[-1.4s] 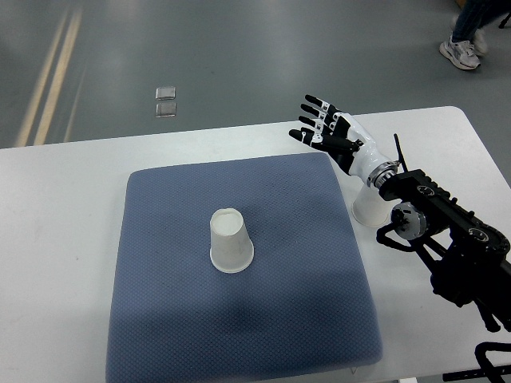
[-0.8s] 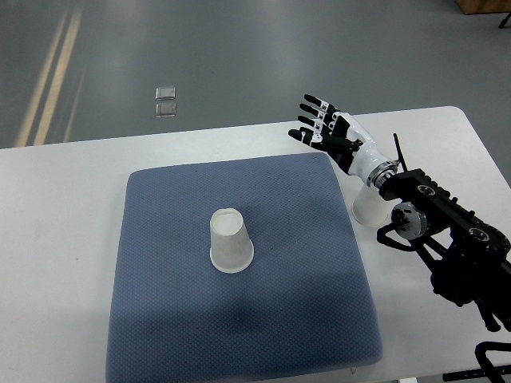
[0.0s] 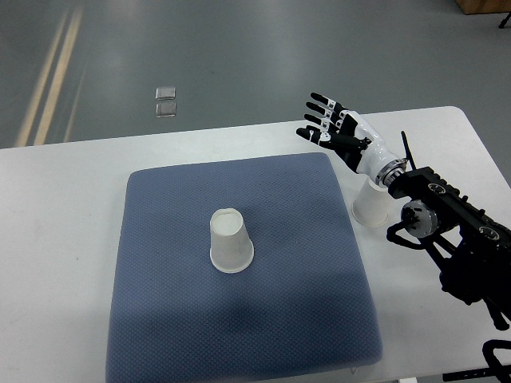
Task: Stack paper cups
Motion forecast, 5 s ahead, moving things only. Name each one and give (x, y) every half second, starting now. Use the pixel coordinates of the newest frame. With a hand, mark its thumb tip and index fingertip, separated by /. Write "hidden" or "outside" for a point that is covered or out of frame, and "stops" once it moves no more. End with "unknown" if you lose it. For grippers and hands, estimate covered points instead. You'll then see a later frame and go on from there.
white paper cup: (374, 199) (374, 199) (374, 199) (374, 199) (373, 199) (373, 198) (356, 174) (295, 151) (237, 179) (219, 198) (222, 206)
black and white robot hand: (297, 132)/(311, 95) (332, 151)/(324, 100) (359, 173)/(336, 117) (376, 198)/(344, 151) (384, 205)/(352, 167) (385, 200)/(359, 173) (369, 175)/(345, 150) (311, 150)/(280, 124) (256, 175)/(218, 152) (236, 194)/(197, 173) (236, 202)/(197, 185)

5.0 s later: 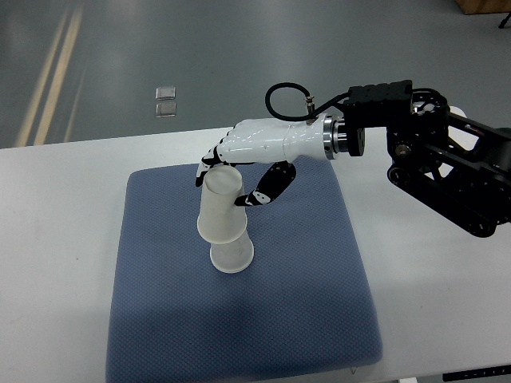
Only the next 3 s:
white paper cup: (222, 206) (227, 223) (231, 234) stops
black and white robot hand: (236, 202)/(197, 184) (246, 212)/(202, 192) (259, 196)/(222, 171) (276, 139)/(264, 107) (292, 96)/(300, 59) (297, 106)/(310, 77) (303, 116)/(319, 94)

